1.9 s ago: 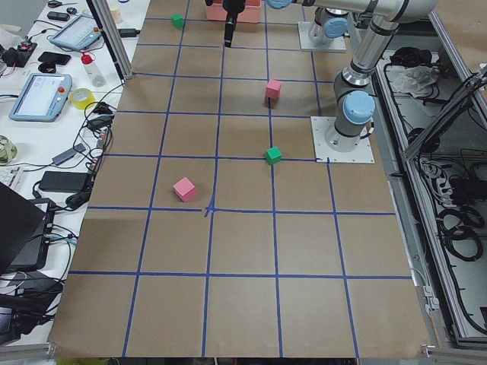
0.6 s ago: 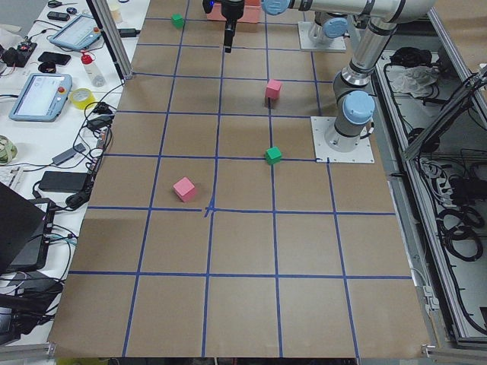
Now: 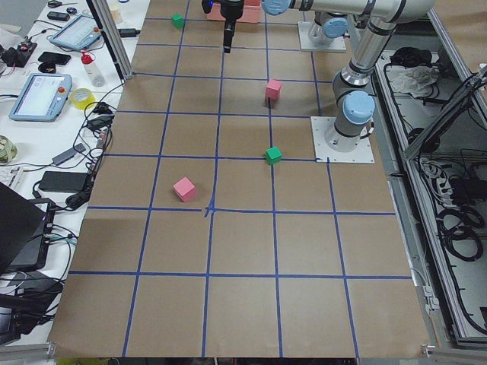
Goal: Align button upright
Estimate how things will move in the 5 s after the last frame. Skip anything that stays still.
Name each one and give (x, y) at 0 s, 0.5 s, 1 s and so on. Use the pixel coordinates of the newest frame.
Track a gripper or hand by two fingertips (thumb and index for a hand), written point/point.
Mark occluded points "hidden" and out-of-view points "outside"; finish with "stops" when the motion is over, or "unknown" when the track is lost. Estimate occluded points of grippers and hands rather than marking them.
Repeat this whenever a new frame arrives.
robot's right gripper: outside outside outside outside outside outside outside outside (233, 0)/outside (234, 5)/outside (236, 9)/(239, 2)

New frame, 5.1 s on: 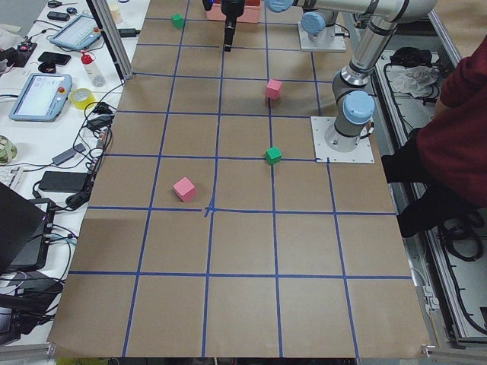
yellow-capped black push button: hidden hidden hidden hidden hidden hidden hidden hidden (221, 12) (219, 22) (217, 32)
robot's right gripper: (236, 10)/(239, 3) (236, 12)/(240, 5) (239, 14)/(241, 9) (239, 11)/(241, 8) (239, 1)/outside outside outside (230, 6)/(232, 3) (229, 17)/(230, 14) (226, 28)/(228, 24) (224, 38)/(226, 35)

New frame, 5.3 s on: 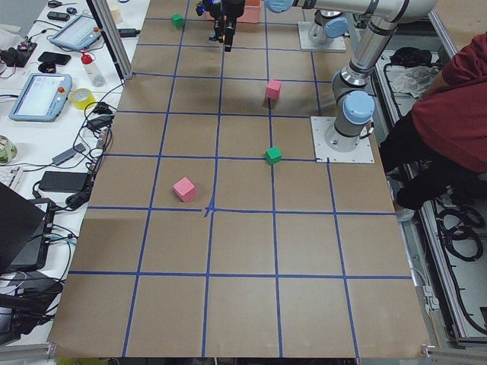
yellow-capped black push button: (216, 37) (212, 46) (209, 56) (205, 65) (203, 72) (204, 78) stops
hand on the right: outside outside outside outside outside outside outside outside (475, 33)/(482, 35) (467, 32)/(474, 33) (464, 24)/(470, 26)
robot's left gripper: (228, 52)/(230, 36) (228, 52)/(230, 36) (228, 52)/(230, 36) (228, 52)/(230, 36) (228, 53)/(230, 37) (227, 54)/(230, 38) (229, 54)/(231, 38) (229, 55)/(231, 40) (229, 55)/(231, 39) (225, 55)/(227, 40) (226, 65)/(227, 49)
robot's right gripper: (224, 43)/(225, 40) (220, 54)/(222, 50) (216, 60)/(217, 56) (211, 69)/(213, 66) (210, 80)/(212, 76) (211, 83)/(212, 79) (210, 83)/(211, 78) (209, 80)/(210, 73) (208, 70)/(209, 63) (213, 55)/(214, 47) (218, 28)/(220, 20)

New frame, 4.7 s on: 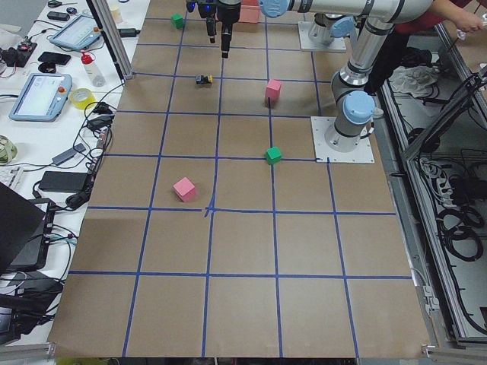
hand on the right: (462, 30)/(469, 32) (465, 19)/(471, 21) (468, 8)/(473, 11) (470, 7)/(476, 10) (468, 15)/(474, 17) (463, 29)/(470, 31) outside outside outside outside (449, 15)/(455, 9)
robot's left gripper: (225, 58)/(226, 43) (225, 68)/(225, 53) (224, 68)/(224, 53) (220, 74)/(221, 61) (212, 79)/(214, 66) (209, 82)/(209, 69) (208, 83)/(208, 71) (208, 84)/(208, 72) (208, 84)/(209, 74) (208, 83)/(209, 76) (206, 76)/(206, 71)
robot's right gripper: (215, 44)/(216, 37) (222, 16)/(223, 8) outside outside outside stops

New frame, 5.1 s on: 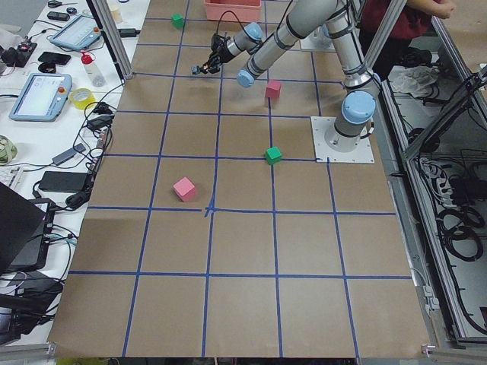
yellow-capped black push button: (199, 70) (204, 67) (209, 65) (213, 65) hidden hidden hidden hidden (221, 71) stops
hand on the left: outside outside outside outside outside outside outside outside (25, 40)/(27, 42) (26, 36)/(28, 37) (29, 31)/(32, 32)
hand on the right: (449, 15)/(455, 9) (452, 9)/(460, 7) (454, 5)/(463, 5) outside outside outside outside outside outside (470, 202)/(472, 208) outside
robot's left gripper: (204, 73)/(205, 68) (207, 68)/(206, 63) (213, 66)/(212, 59) (217, 63)/(214, 56) (225, 66)/(221, 59) (227, 68)/(223, 62) (229, 71)/(221, 60) (222, 70)/(214, 56) (219, 67)/(215, 52) (221, 54)/(221, 39) (224, 39)/(225, 24)

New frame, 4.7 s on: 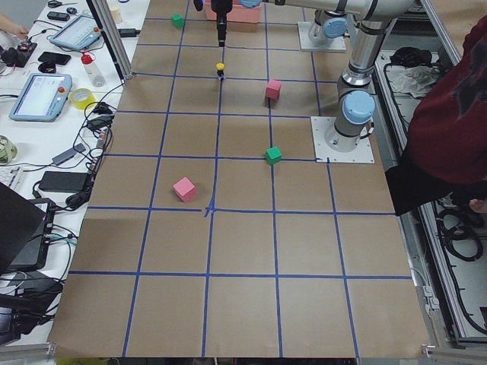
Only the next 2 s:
hand on the left: (26, 34)/(29, 34) (31, 29)/(34, 30) (35, 24)/(39, 27) stops
robot's left gripper: (222, 47)/(222, 32) (225, 38)/(227, 23) (222, 43)/(224, 28) (218, 51)/(220, 36) (223, 52)/(225, 38)

